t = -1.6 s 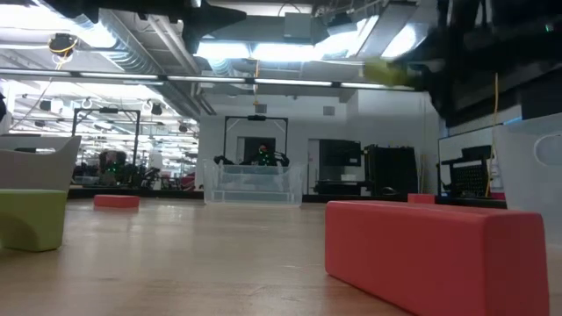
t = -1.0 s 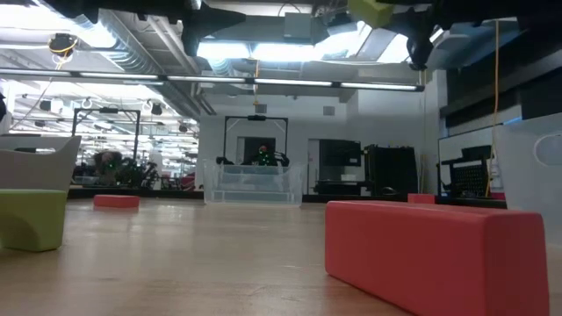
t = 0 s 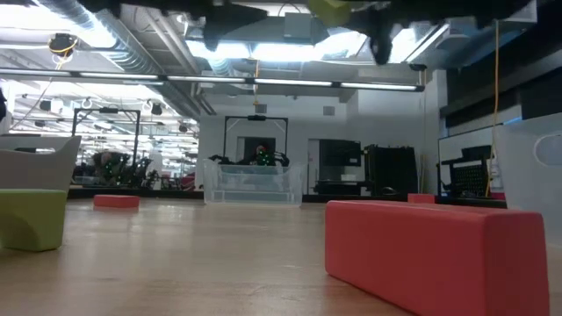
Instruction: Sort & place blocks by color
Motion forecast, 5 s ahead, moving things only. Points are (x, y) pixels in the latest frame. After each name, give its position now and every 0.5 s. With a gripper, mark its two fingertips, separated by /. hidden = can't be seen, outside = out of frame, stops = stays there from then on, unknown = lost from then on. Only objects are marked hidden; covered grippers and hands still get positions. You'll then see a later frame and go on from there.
small green block: (329, 8) (324, 5) (318, 3) (315, 2) (311, 5) (286, 4) (249, 3) (235, 2) (206, 7) (162, 16) hidden
robot's left gripper: (268, 13)/outside (299, 3)/outside outside outside outside outside (239, 1)/outside outside outside (110, 42)/(103, 21) outside
robot's right gripper: outside/(331, 17) outside/(314, 5) outside/(314, 5) outside/(314, 5) outside/(314, 7) (363, 4)/(362, 42) (390, 34)/(387, 72) (381, 10)/(376, 52) (381, 10)/(376, 52) (386, 3)/(377, 48) (387, 5)/(377, 49)

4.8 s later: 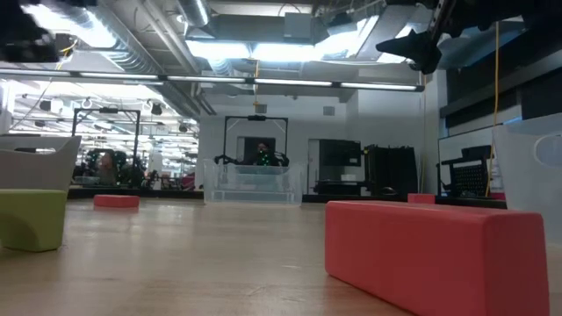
robot's left gripper: outside outside outside outside outside (122, 5)/outside outside outside stops

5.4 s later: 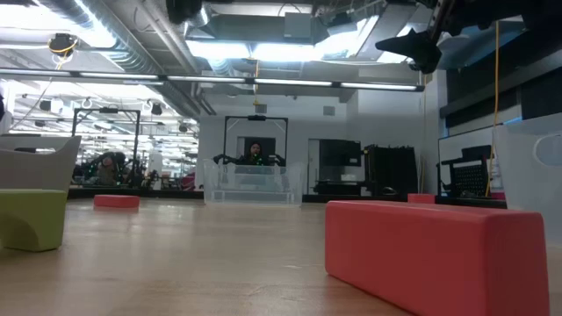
green arch block: (28, 219) (28, 219) (28, 219) (28, 219) (27, 218) (27, 234) (26, 238) stops
robot's left gripper: (235, 0)/outside outside (37, 153)/(70, 141) (18, 156)/(47, 152) (13, 187)/(46, 184) (5, 197)/(40, 197) (29, 203)/(51, 199) (9, 203)/(0, 199) outside (3, 202)/outside (15, 219)/outside
robot's right gripper: (386, 2)/(377, 47) (391, 21)/(383, 64) stops

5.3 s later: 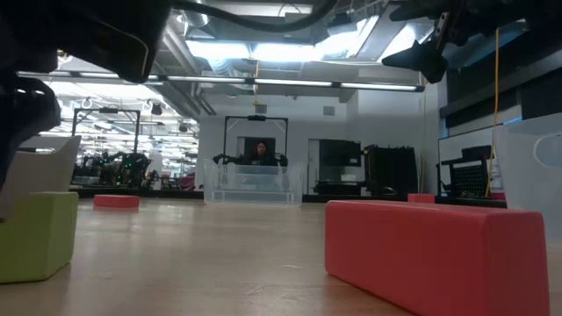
green arch block: (32, 238) (32, 238) hidden hidden hidden hidden hidden hidden (18, 91) (11, 128) hidden
robot's left gripper: (6, 254)/outside (19, 262)/outside (36, 248)/(7, 258) outside outside outside outside outside (74, 64)/(61, 51) outside outside
robot's right gripper: (391, 21)/(383, 64) (390, 22)/(383, 64) (389, 23)/(383, 65) (388, 23)/(383, 64) outside/(371, 30) outside/(370, 30) stops

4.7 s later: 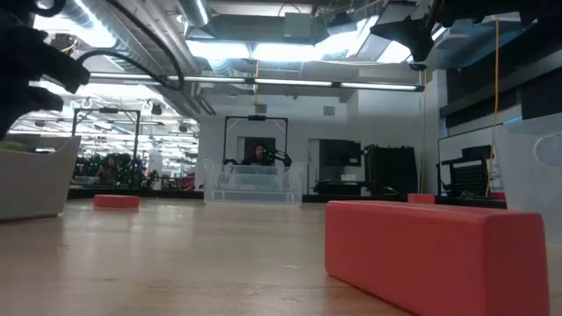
robot's left gripper: outside outside outside (153, 15)/outside outside outside stops
robot's right gripper: outside/(371, 31) outside/(371, 31) outside/(371, 31) outside/(370, 30) outside/(370, 27) outside/(370, 26) outside/(372, 40) (403, 120)/(436, 134) (400, 175)/(440, 178) (398, 202)/(441, 201) (403, 205)/(433, 205)

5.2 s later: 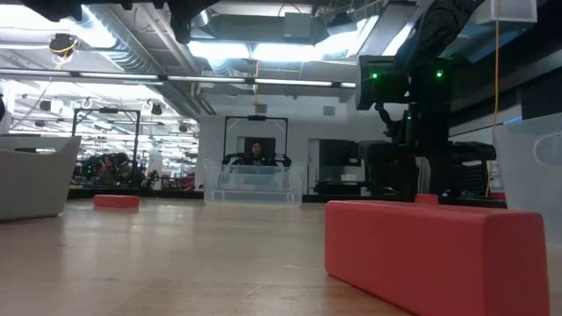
small red block: (426, 204) (443, 184) (438, 143) (380, 53) hidden hidden hidden (277, 84) (278, 156) (278, 171) (278, 171)
robot's right gripper: (409, 205)/(428, 205) (414, 204)/(431, 203) (447, 145)/(457, 149) (359, 50)/(362, 70) outside outside outside/(318, 3) (267, 77)/(276, 85) (269, 158)/(280, 163) (269, 165)/(282, 170) (269, 165)/(282, 170)

